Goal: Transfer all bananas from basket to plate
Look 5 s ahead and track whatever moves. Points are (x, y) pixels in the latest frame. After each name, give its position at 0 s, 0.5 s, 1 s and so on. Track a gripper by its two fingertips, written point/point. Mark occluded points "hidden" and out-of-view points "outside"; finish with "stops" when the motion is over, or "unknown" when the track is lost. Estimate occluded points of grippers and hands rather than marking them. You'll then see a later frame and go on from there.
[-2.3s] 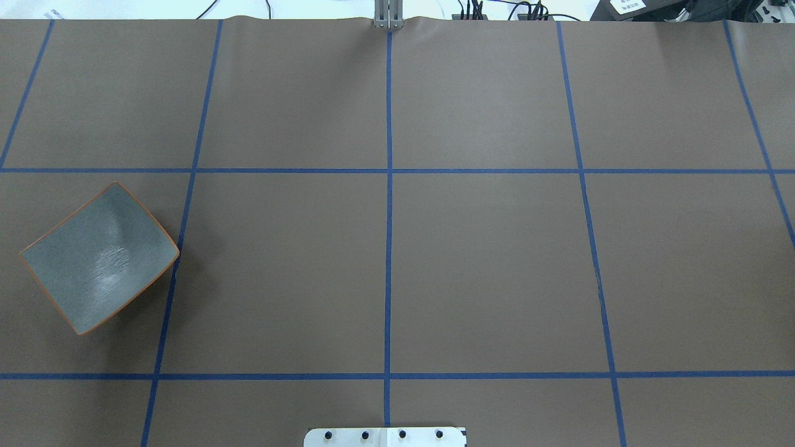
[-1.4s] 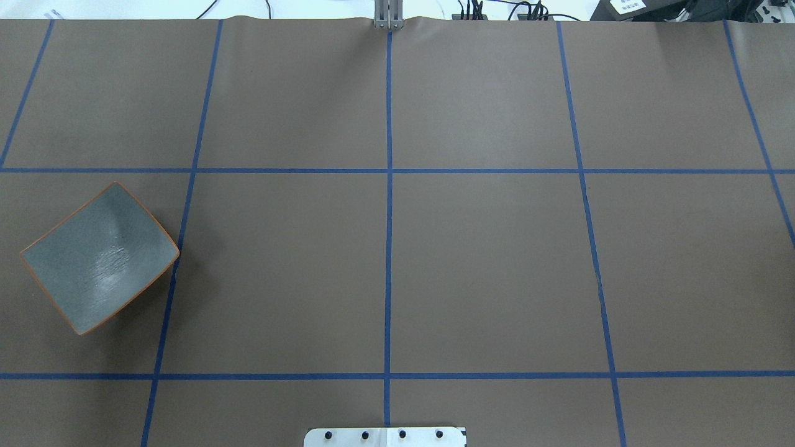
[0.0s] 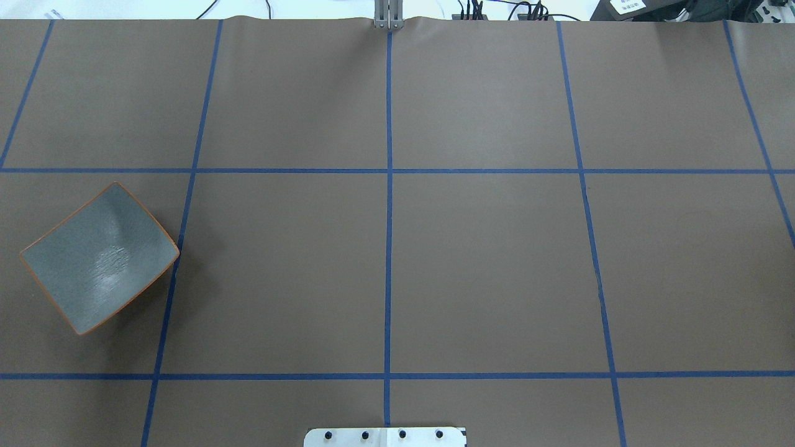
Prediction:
yellow banana: hidden hidden hidden hidden hidden hidden hidden hidden hidden (553, 167) (493, 206)
robot's left gripper: outside outside outside outside outside outside outside outside outside (47, 103)/(87, 95) (208, 153)/(247, 143)
robot's right gripper: outside outside outside outside outside outside outside outside (683, 77)/(704, 80) (549, 133)/(570, 135) (485, 170)/(506, 171)

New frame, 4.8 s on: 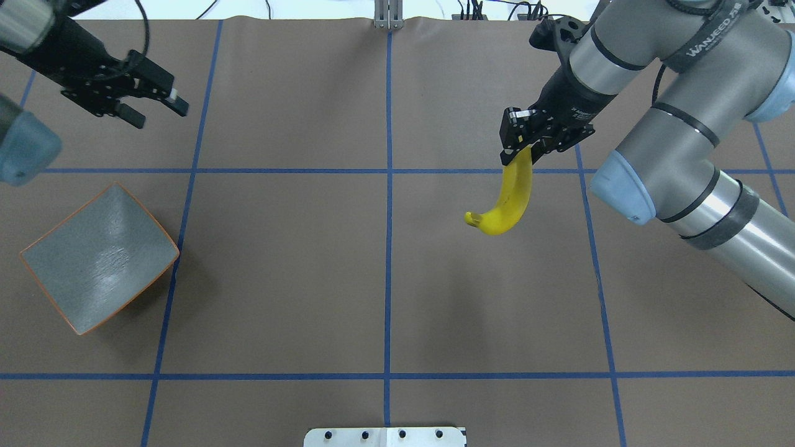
yellow banana: (509, 197) (467, 219) (455, 226) (446, 231) (446, 230) stops
robot's left gripper: (148, 125)/(188, 115) (283, 171)/(323, 164) (344, 174)/(390, 168) (370, 202)/(417, 197) (388, 221)/(437, 216) (400, 229)/(449, 224) (413, 226)/(464, 219) (424, 229)/(469, 223) (434, 236)/(465, 232) (441, 244)/(463, 242) (440, 246)/(462, 243)
robot's right gripper: (505, 161)/(526, 162) (462, 181)/(484, 181) (443, 193)/(465, 192) (438, 191)/(460, 190) (436, 190)/(458, 188) (435, 185)/(457, 183) (439, 185)/(460, 183) (440, 185)/(461, 183) (440, 184)/(461, 182) (440, 184)/(461, 182) (425, 171)/(471, 175)

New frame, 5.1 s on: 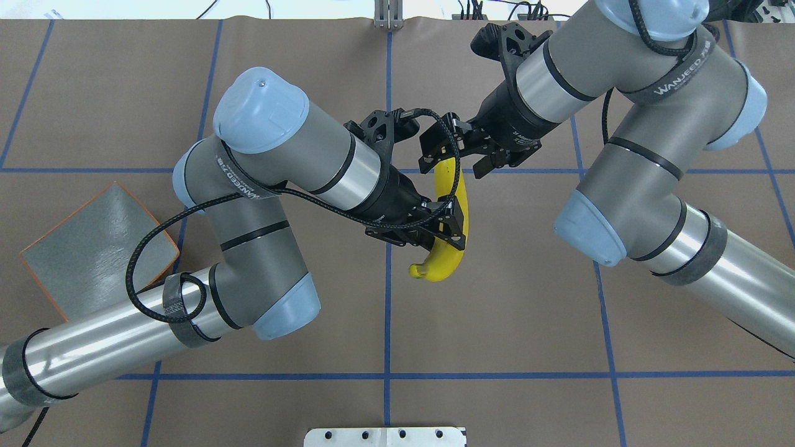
yellow banana: (447, 223) (443, 217) (402, 190) (297, 165) (194, 190) (110, 250) (106, 257) stops
robot's left gripper: (440, 246)/(462, 243) (437, 245)/(459, 242) (409, 221)/(430, 216) (294, 179)/(313, 172) (173, 218)/(195, 216) (97, 272)/(121, 273) (90, 279)/(114, 280) (85, 274)/(108, 277) (41, 238)/(95, 247) (2, 192)/(60, 199) (6, 182)/(64, 187)
robot's right gripper: (424, 169)/(473, 173) (442, 149)/(491, 157) (508, 122)/(554, 135) (575, 121)/(619, 130) (607, 132)/(651, 134) (620, 137)/(665, 139) (620, 135)/(666, 137) (621, 134)/(667, 136) (633, 129)/(678, 130) (723, 137)/(768, 129) outside

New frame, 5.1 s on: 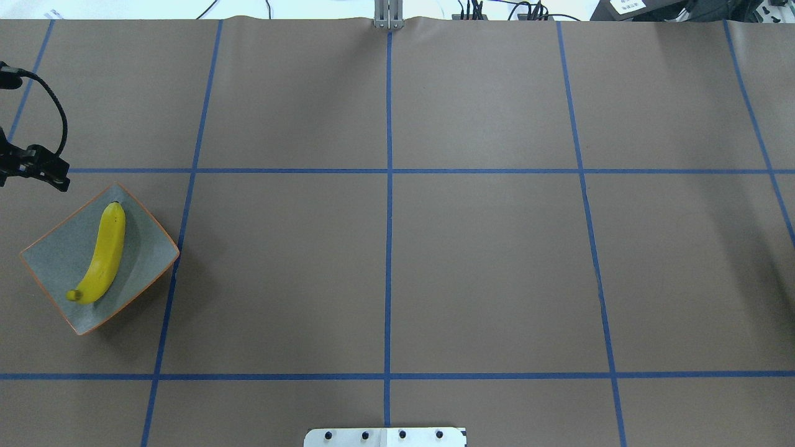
robot's left gripper: (7, 181)/(65, 187) (11, 180)/(68, 186) (17, 176)/(73, 182) (25, 171)/(81, 177) (31, 171)/(87, 176) (35, 169)/(90, 174) (44, 164)/(98, 170) (52, 164)/(107, 170) (67, 168)/(120, 174) (73, 170)/(126, 176) (74, 170)/(127, 176)

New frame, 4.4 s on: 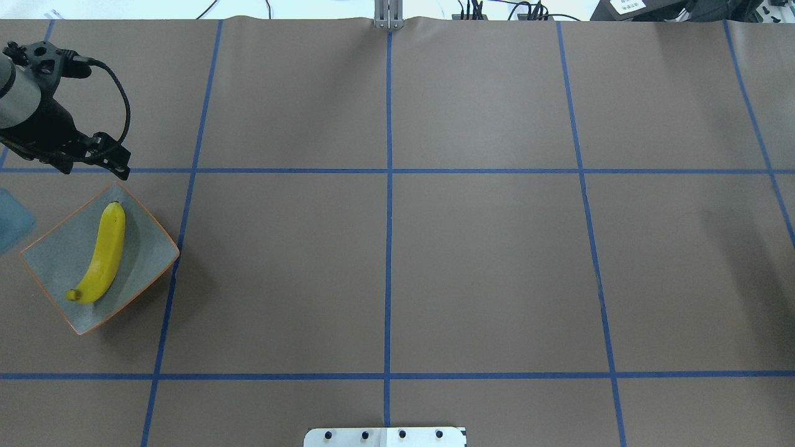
greenish-yellow banana: hidden hidden hidden hidden hidden hidden (578, 150) (515, 165) (455, 182) (434, 190) (427, 193)
robot's left gripper: (73, 170)/(125, 176) (74, 170)/(127, 176) (75, 170)/(128, 175) (78, 169)/(131, 174) (85, 163)/(138, 168) (135, 153)/(186, 151) (209, 158)/(253, 143) (266, 155)/(306, 130) (317, 157)/(357, 126) (361, 183)/(402, 153) (383, 199)/(425, 170)
robot's right gripper: outside outside outside outside outside (746, 82)/(772, 78) (600, 104)/(623, 105) (506, 126)/(526, 134) (453, 141)/(473, 153) (437, 143)/(457, 156) (434, 145)/(454, 158)

